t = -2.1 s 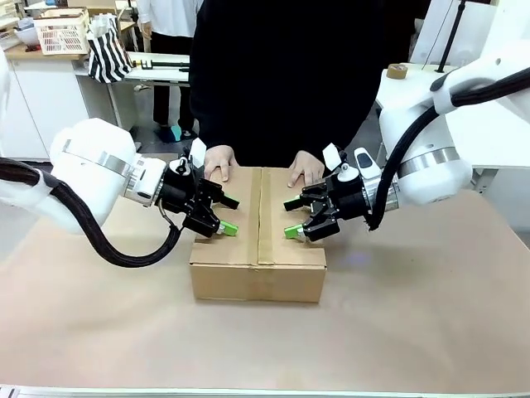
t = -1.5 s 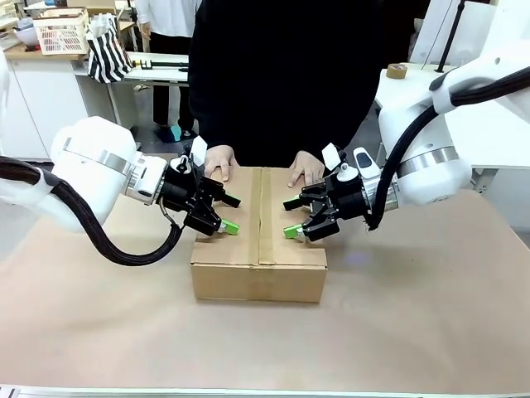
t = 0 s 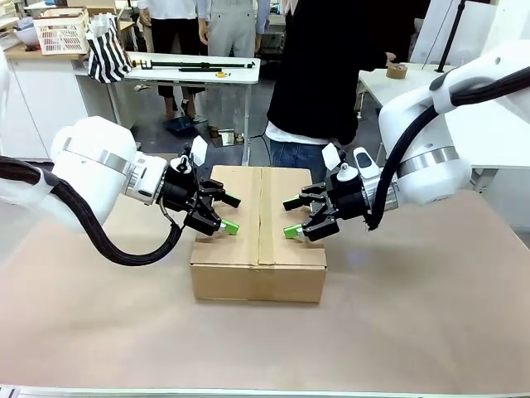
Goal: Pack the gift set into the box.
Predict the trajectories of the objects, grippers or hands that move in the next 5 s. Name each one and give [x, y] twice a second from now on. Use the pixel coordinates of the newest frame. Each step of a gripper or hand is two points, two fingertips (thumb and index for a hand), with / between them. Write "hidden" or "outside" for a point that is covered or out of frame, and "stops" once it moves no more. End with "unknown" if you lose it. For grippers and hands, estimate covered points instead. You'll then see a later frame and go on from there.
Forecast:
roll of brown packing tape: [397, 71] [406, 71] [352, 70] [303, 71] [290, 84] [280, 105] [272, 123] [270, 134] [268, 145] [266, 154] [265, 155]
hand on the left: outside [325, 156]/[319, 164] [311, 93]/[315, 106] [292, 54]/[300, 82] [282, 67]/[288, 96] [278, 85]/[283, 102] [274, 111]/[278, 119] [271, 168]/[274, 179] [269, 226]/[271, 239] [266, 273]/[267, 288] [266, 280]/[264, 294]
hand on the right: [388, 65]/[395, 58] [397, 69]/[409, 60] [350, 81]/[360, 78] [316, 85]/[322, 97] [304, 87]/[311, 105] [284, 92]/[294, 109] [267, 99]/[280, 116] [266, 115]/[277, 132] [265, 130]/[275, 149] [264, 143]/[272, 162] [265, 143]/[272, 163]

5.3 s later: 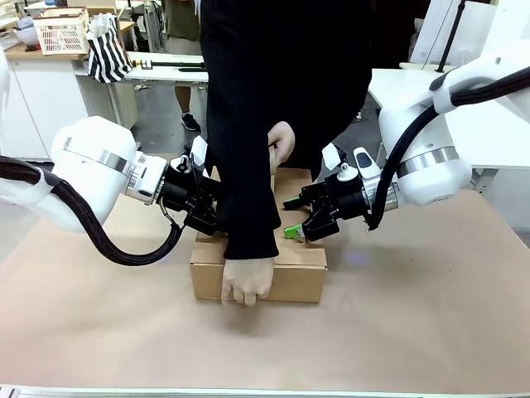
roll of brown packing tape: [264, 155] [266, 148] [266, 140] [262, 138] [260, 148] [261, 152] [263, 159] [271, 167] [292, 165] hidden hidden
hand on the left: [265, 284]/[263, 298] [276, 174]/[277, 197] [267, 140]/[271, 160] [263, 139]/[268, 160] [262, 153]/[267, 169] [262, 160]/[268, 172] [264, 165]/[270, 174] [267, 171]/[276, 183] [271, 168]/[277, 180] outside outside
hand on the right: [266, 143]/[272, 164] [269, 133]/[275, 155] [261, 126]/[274, 142] [259, 126]/[271, 138] [255, 139]/[267, 149] [254, 143]/[268, 154] [256, 150]/[272, 160] [264, 156]/[280, 164] [285, 152]/[299, 163] outside outside

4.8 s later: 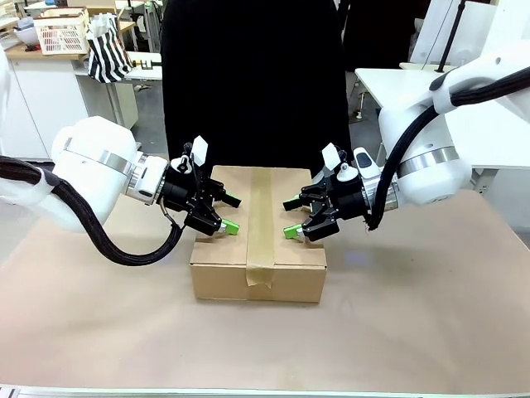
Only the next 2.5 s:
robot's left gripper: [238, 231]/[241, 204] [238, 231]/[241, 204] [238, 230]/[243, 206] [187, 193]/[213, 192] [108, 157]/[137, 177] [132, 162]/[160, 180]
robot's right gripper: [284, 209]/[284, 233] [284, 209]/[284, 233] [282, 208]/[283, 230] [336, 179]/[336, 168] [408, 158]/[421, 126] [390, 167]/[399, 137]

